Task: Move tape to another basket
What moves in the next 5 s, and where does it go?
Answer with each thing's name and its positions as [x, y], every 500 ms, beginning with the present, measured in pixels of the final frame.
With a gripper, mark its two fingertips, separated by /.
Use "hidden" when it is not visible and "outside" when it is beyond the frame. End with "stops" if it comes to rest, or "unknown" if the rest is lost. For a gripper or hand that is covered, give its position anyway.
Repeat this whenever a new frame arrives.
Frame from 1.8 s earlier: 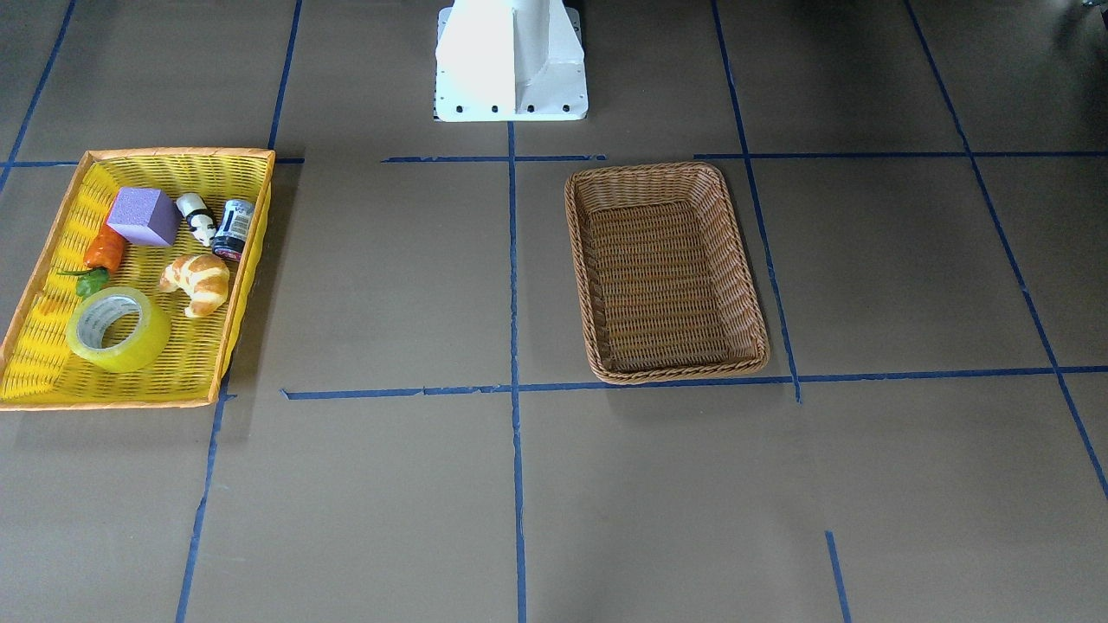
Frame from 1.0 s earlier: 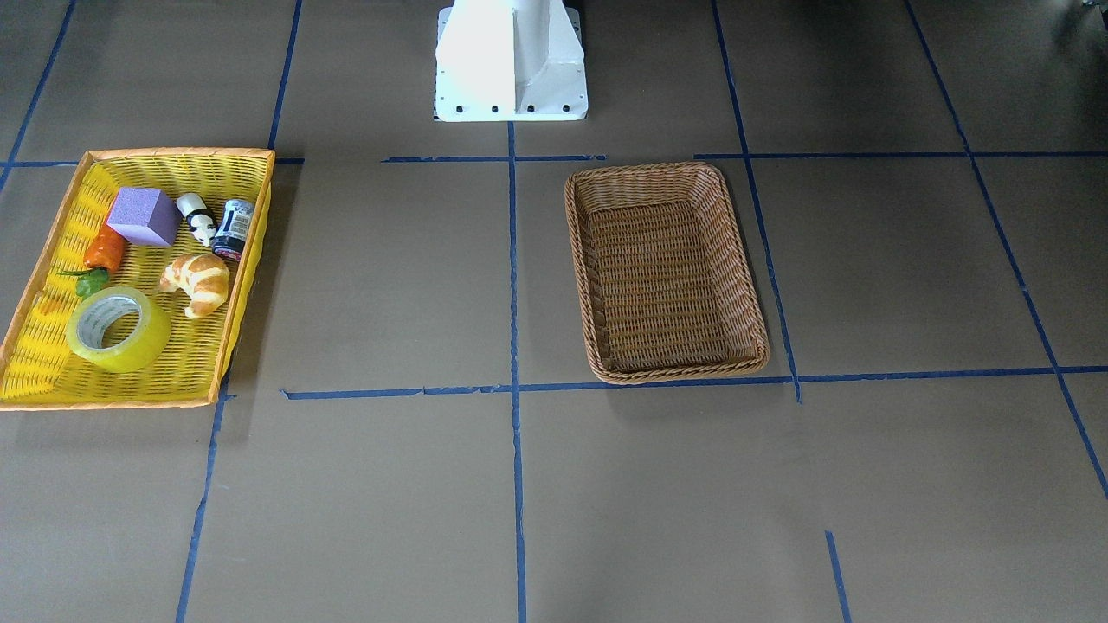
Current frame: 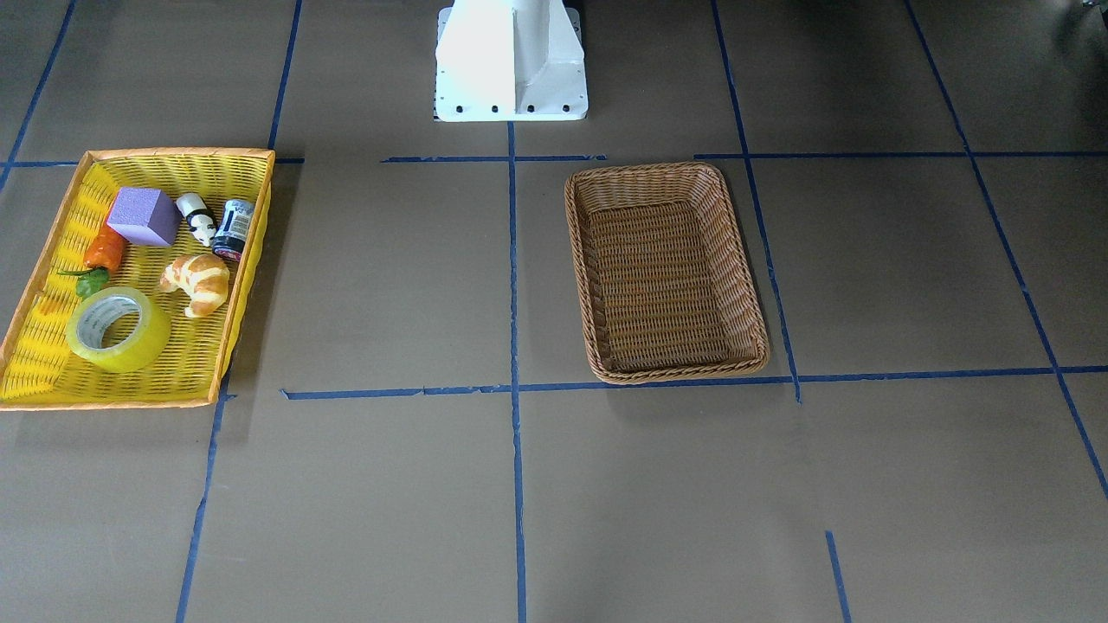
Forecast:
yellow tape roll: [118, 329] [118, 329] [118, 329] [118, 329] [118, 329] [117, 329] [116, 331] [114, 333] [110, 333] [126, 312] [191, 277]
robot's left gripper: outside outside outside outside outside outside outside outside outside outside outside/[1100, 213]
robot's right gripper: outside outside outside [88, 303]/[16, 312] [121, 322]/[54, 330] [118, 324]/[52, 330] [112, 327]/[50, 331] [95, 333]/[63, 335] [86, 334]/[72, 335] [94, 317]/[81, 319] [159, 295]/[147, 297]

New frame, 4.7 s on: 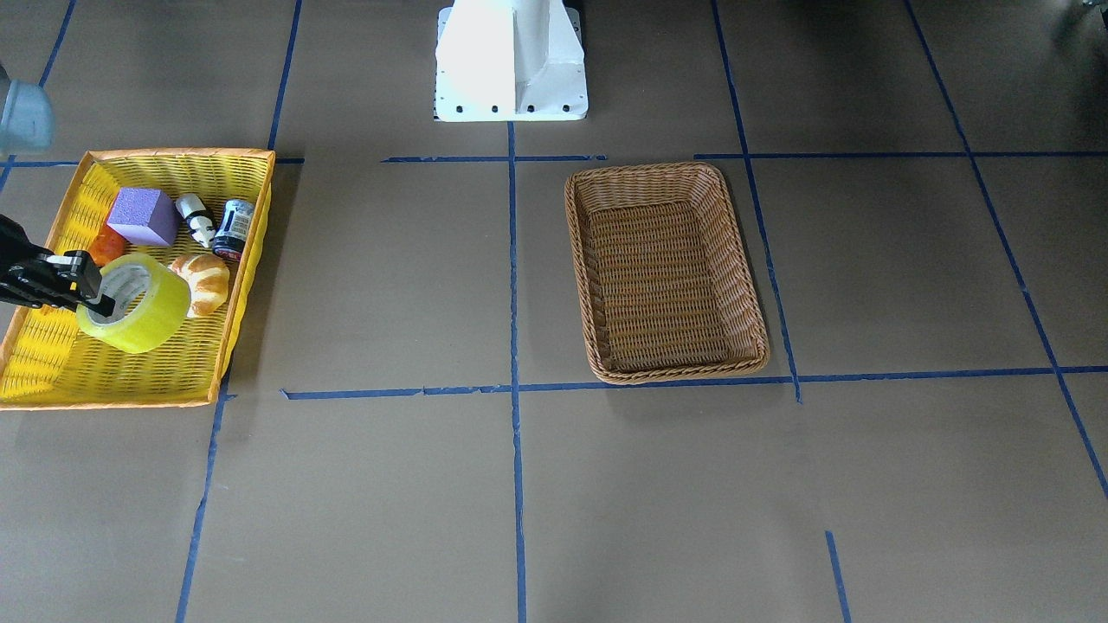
yellow tape roll: [133, 303] [225, 262] [316, 221] [380, 157] [433, 86] [469, 28] [515, 2] [529, 2] [544, 2] [557, 2] [566, 2]
robot's left gripper: outside [1094, 216]/[1037, 210] [915, 206]/[867, 205] [791, 176]/[755, 172] [718, 128]/[696, 106] [639, 42]/[643, 1] outside outside outside outside outside
robot's right gripper: [110, 309]/[97, 312] [199, 275]/[187, 276] [292, 226]/[282, 228] [375, 179]/[367, 183] [435, 109]/[431, 116] [470, 40]/[468, 50] outside/[508, 10] outside/[530, 3] outside/[545, 9] [556, 2]/[553, 11] [562, 2]/[558, 11]

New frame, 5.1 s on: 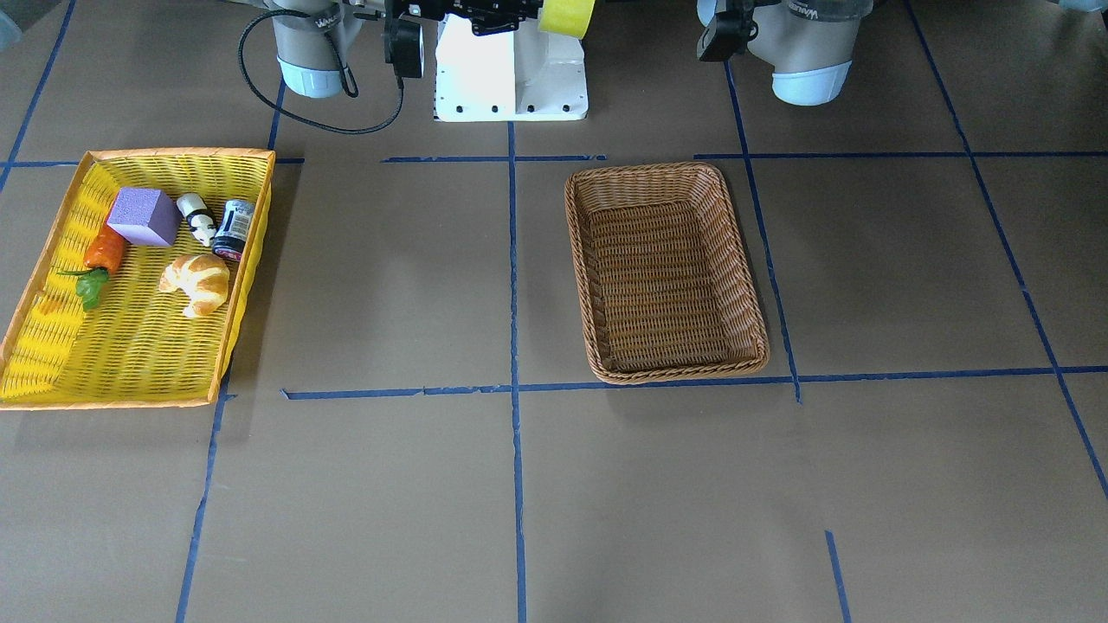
yellow tape roll: [568, 2] [575, 2] [582, 2] [607, 16] [631, 64] [650, 131] [666, 187] [674, 221] [675, 251] [675, 254] [669, 264]
robot's left gripper: outside outside outside outside [597, 43]/[596, 42] [599, 121]/[598, 121] [629, 184]/[628, 184] [634, 230]/[633, 230] [639, 249]/[638, 249] [647, 253]/[632, 250] [689, 250]/[630, 244]
robot's right gripper: [562, 1]/[559, 10] outside/[557, 13] outside/[543, 26] outside/[536, 38] [503, 80]/[469, 120] [421, 196]/[367, 225] [324, 275]/[252, 293] [209, 287]/[126, 306] [104, 274]/[20, 296] [77, 268]/outside [48, 260]/outside

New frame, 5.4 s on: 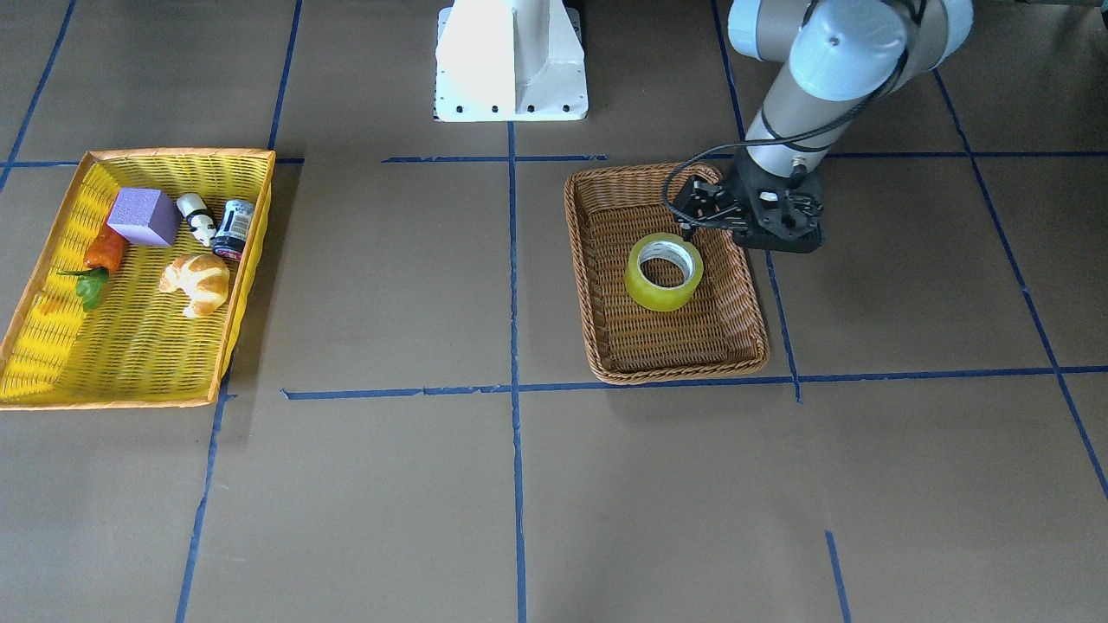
robot's left gripper: [748, 241]/[684, 235] [912, 255]/[842, 244] [1093, 259]/[1022, 250] outside/[1101, 245] outside outside stops

